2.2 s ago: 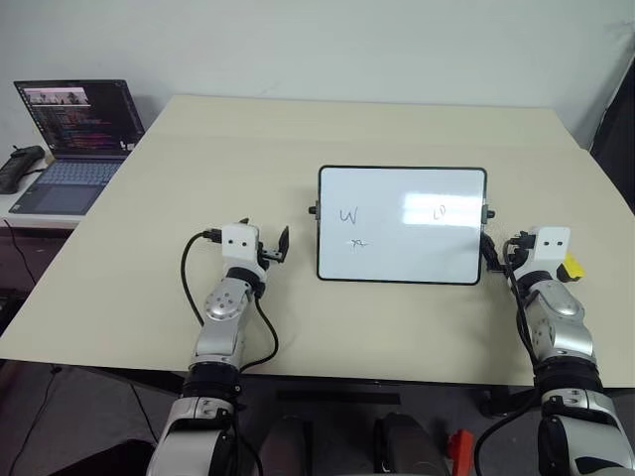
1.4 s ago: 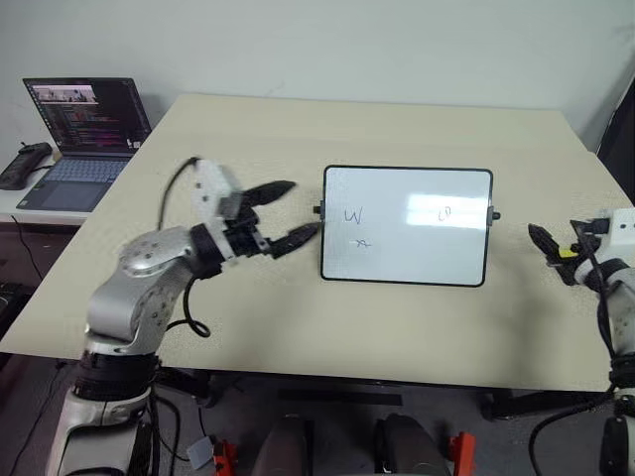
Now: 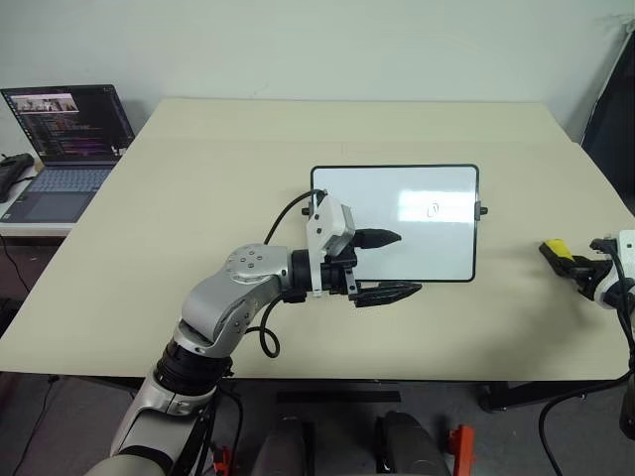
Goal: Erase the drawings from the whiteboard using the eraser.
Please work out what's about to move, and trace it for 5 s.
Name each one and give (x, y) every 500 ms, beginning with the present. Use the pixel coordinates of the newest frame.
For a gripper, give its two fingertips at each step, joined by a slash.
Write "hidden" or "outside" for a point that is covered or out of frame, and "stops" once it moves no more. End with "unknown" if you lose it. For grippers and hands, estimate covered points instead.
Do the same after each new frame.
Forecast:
yellow and black eraser: (562, 257) (559, 174) (410, 176) (364, 185) (352, 197) (345, 204) (404, 196) (481, 196) (467, 201) (465, 198) (462, 198)
left gripper: (402, 237)/(423, 286) (336, 222)/(358, 265) (276, 221)/(302, 260) (264, 225)/(291, 263) (264, 227)/(291, 264) (266, 228)/(293, 266) (268, 228)/(294, 266) (271, 223)/(295, 262) (275, 218)/(298, 258) stops
right gripper: (540, 247)/(564, 245) (531, 167)/(559, 162) (385, 178)/(411, 167) (344, 190)/(363, 177) (339, 203)/(353, 188) (337, 210)/(349, 193) (388, 203)/(404, 186) (454, 203)/(479, 187) (439, 208)/(466, 192) (437, 205)/(463, 189) (433, 205)/(460, 189)

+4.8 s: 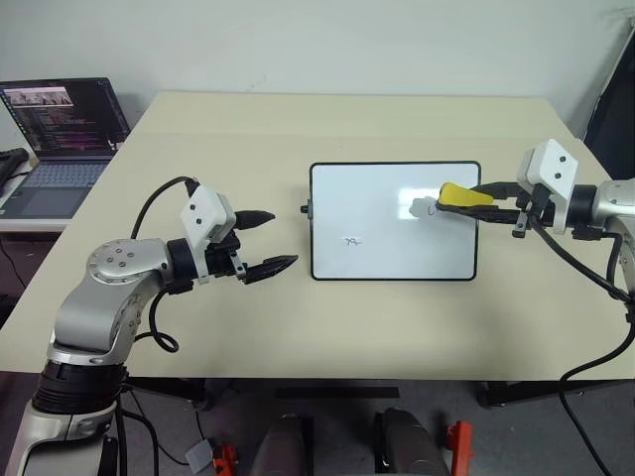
yellow and black eraser: (465, 198) (457, 198) (373, 211) (348, 237) (362, 236) (491, 235) (528, 230) (532, 214) (523, 211) (502, 205) (463, 193)
left gripper: (276, 216)/(299, 257) (277, 218)/(300, 259) (288, 236)/(309, 277) (285, 245)/(306, 285) (280, 242)/(302, 282) (275, 235)/(295, 276) (275, 225)/(296, 267) stops
right gripper: (437, 205)/(463, 189) (429, 205)/(455, 189) (350, 216)/(372, 203) (339, 243)/(352, 227) (351, 242)/(364, 227) (464, 242)/(489, 226) (498, 237)/(525, 222) (501, 221)/(529, 206) (493, 218)/(520, 203) (475, 210)/(501, 196) (443, 194)/(466, 184)

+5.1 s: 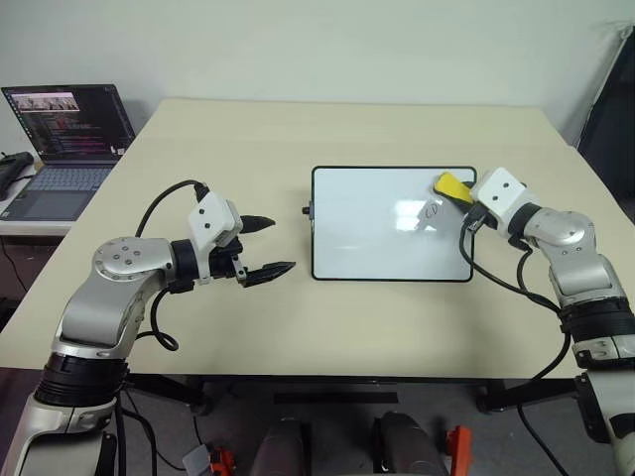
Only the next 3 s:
yellow and black eraser: (455, 190) (420, 249) (461, 200) (509, 223) (555, 246) (549, 245) (558, 249)
left gripper: (276, 222)/(297, 263) (276, 224)/(297, 265) (277, 224)/(297, 265) (311, 233)/(329, 275) (342, 240)/(358, 285) (313, 226)/(335, 265) (229, 196)/(272, 208)
right gripper: (437, 191)/(459, 181) (402, 254)/(423, 240) (444, 201)/(466, 192) (491, 218)/(513, 214) (536, 235)/(563, 235) (520, 228)/(562, 228) (483, 220)/(530, 218)

